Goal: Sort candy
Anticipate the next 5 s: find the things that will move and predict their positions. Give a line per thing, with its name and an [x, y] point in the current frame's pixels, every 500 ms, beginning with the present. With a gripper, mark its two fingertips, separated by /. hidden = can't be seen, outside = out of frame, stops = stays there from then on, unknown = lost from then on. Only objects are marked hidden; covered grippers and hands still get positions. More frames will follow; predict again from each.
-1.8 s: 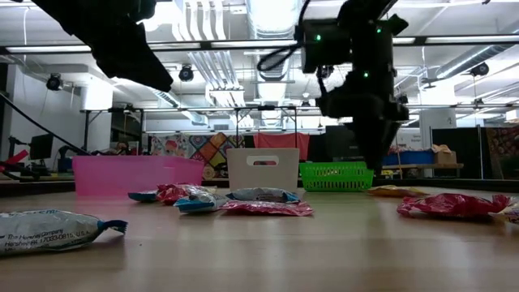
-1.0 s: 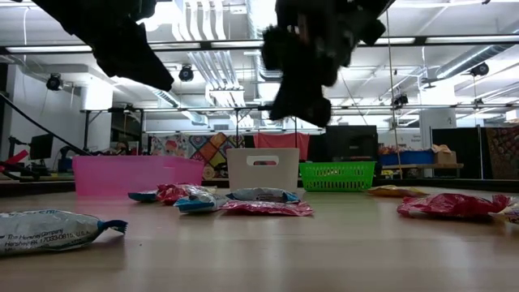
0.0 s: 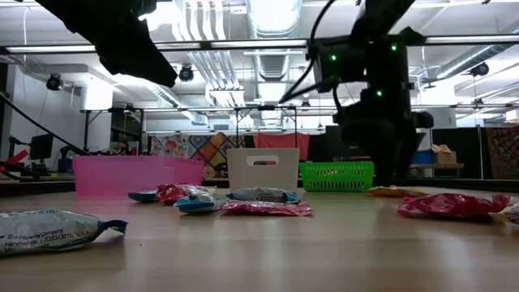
yellow Sour Patch candy packet: [396, 191] [390, 189] [336, 120] [271, 34] [261, 21] [259, 23] [240, 37] [210, 76] [215, 72] [237, 56] [237, 58]
robot's left gripper: [172, 83]/[174, 78] [175, 79]/[178, 73] [187, 73]/[188, 66] [224, 55]/[218, 48] [242, 27]/[233, 13] [248, 8]/[246, 3] [224, 31]/[224, 31] [186, 80]/[186, 80] [202, 68]/[202, 68] [225, 52]/[225, 52] [224, 53]/[225, 49]
robot's right gripper: [389, 186]/[402, 179] [388, 199]/[394, 196] [347, 161]/[347, 162] [276, 20]/[276, 21] [268, 3]/[267, 4] [267, 2]/[267, 3] [259, 14]/[259, 16] [246, 53]/[246, 56] [242, 51]/[245, 62] [243, 52]/[245, 62] [246, 57]/[246, 57]

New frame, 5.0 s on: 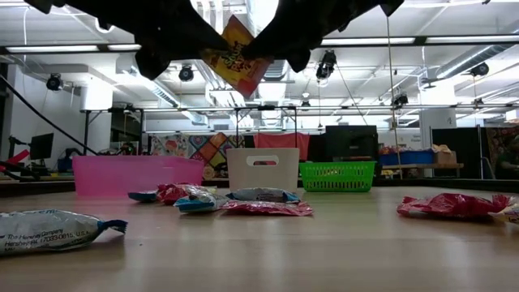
yellow Sour Patch candy packet: [237, 58] [255, 92] [264, 131] [264, 153] [264, 158] hidden hidden hidden hidden hidden hidden
robot's left gripper: [224, 53]/[225, 49] [201, 54]/[204, 41] [187, 48]/[189, 36] [185, 52]/[188, 41] [183, 55]/[186, 45] [183, 56]/[186, 45] [160, 83]/[160, 70] [52, 131]/[52, 112] outside outside outside
robot's right gripper: [246, 57]/[246, 57] [262, 92]/[262, 92] [269, 130]/[270, 130] [269, 150]/[269, 150] [269, 154]/[270, 154] [274, 154]/[278, 154] [262, 117]/[264, 121] [267, 81]/[267, 88] [268, 75]/[268, 82] [268, 74]/[268, 81] [265, 70]/[264, 77]

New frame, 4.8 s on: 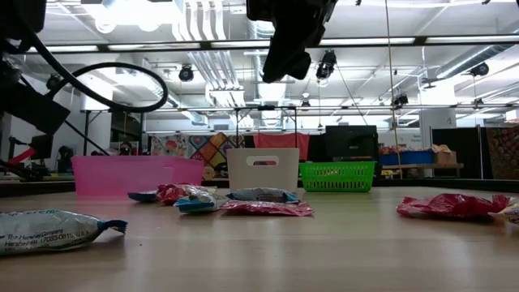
red Skittles packet: hidden hidden [131, 105] [165, 101] [198, 95] [222, 88] [227, 84] [233, 98] [269, 115] [318, 136] [343, 148]
robot's left gripper: outside [27, 150]/[27, 150] [135, 102]/[135, 102] [169, 113]/[169, 114] [206, 93]/[206, 93] [226, 83]/[226, 83] [230, 81]/[230, 81] [230, 78]/[229, 84] [203, 69]/[201, 77] [167, 47]/[165, 46] [160, 60]/[159, 58]
robot's right gripper: [269, 73]/[268, 79] [239, 66]/[238, 72] [199, 56]/[202, 65] [204, 67]/[215, 82] [204, 68]/[216, 85] [207, 74]/[219, 89] [214, 83]/[214, 84] [214, 84]/[214, 84] [251, 108]/[251, 108] [319, 129]/[319, 129] [331, 149]/[331, 149]

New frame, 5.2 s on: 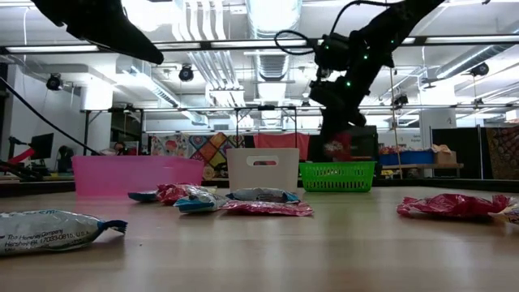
red Skittles packet: [339, 147] [339, 180] stops
white and blue candy bar: [202, 203] [202, 203] [202, 203] [202, 203] [202, 203] [196, 203] [156, 203] [151, 202] [154, 202] [143, 158] [149, 88]
robot's left gripper: [161, 59]/[160, 58] [160, 60]/[160, 58] [157, 75]/[155, 73] [163, 119]/[173, 103] [183, 171]/[202, 170] [189, 188]/[208, 191] [145, 181]/[154, 186] [151, 191]/[167, 199] [155, 202]/[161, 208] [145, 164]/[145, 164] [153, 91]/[154, 91]
robot's right gripper: [320, 143]/[320, 143] [325, 147]/[331, 148] [305, 103]/[308, 110] [326, 81]/[329, 91] [359, 76]/[361, 87] [364, 75]/[365, 86] [361, 79]/[362, 89] [360, 81]/[361, 90] [362, 85]/[364, 94] [366, 96]/[366, 104] [329, 76]/[330, 85]

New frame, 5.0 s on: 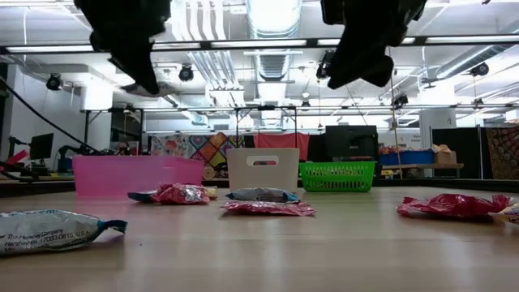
white and blue candy bar: [149, 88] [152, 147] [149, 174] hidden hidden hidden hidden hidden hidden hidden hidden
white and blue candy bar: [262, 195] [262, 195] [262, 195] [262, 195] [262, 196] [261, 196] [259, 196] [259, 196] [259, 190] [240, 104] [222, 32]
robot's left gripper: [153, 91]/[154, 91] [153, 144]/[155, 144] [144, 148]/[151, 150] [170, 117]/[173, 115] [175, 87]/[174, 83] [183, 73]/[183, 67] [190, 94]/[190, 89] [194, 95]/[194, 90] [200, 84]/[199, 79] [193, 55]/[187, 47] [190, 55]/[185, 48]
robot's right gripper: [329, 76]/[330, 85] [311, 74]/[314, 81] [297, 60]/[301, 69] [279, 109]/[283, 114] [266, 162]/[269, 164] [269, 198]/[274, 196] [265, 196]/[270, 195] [266, 202]/[276, 199] [268, 191]/[269, 191] [250, 109]/[251, 110] [231, 43]/[232, 44]

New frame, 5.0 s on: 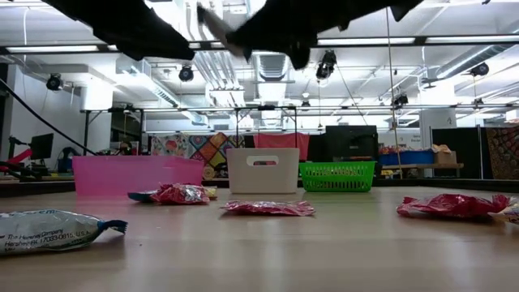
white and blue candy bar: [222, 32] [226, 30] [210, 55] [182, 96] hidden hidden hidden hidden hidden hidden hidden
robot's left gripper: [190, 55]/[185, 48] [191, 37]/[187, 33] [150, 36]/[152, 30] [141, 22]/[142, 13] [140, 24]/[141, 16] [140, 24]/[141, 16] [144, 35]/[145, 28] [155, 57]/[157, 53] [159, 71]/[161, 69] [195, 102]/[191, 104] [222, 173]/[219, 177]
robot's right gripper: [231, 43]/[232, 44] [231, 25]/[231, 26] [232, 65]/[232, 66] [191, 105]/[192, 106] [170, 119]/[173, 120] [170, 130]/[180, 132] [201, 107]/[208, 111] [271, 120]/[272, 125] [334, 131]/[325, 138] [379, 174]/[368, 177] [332, 158]/[341, 164]

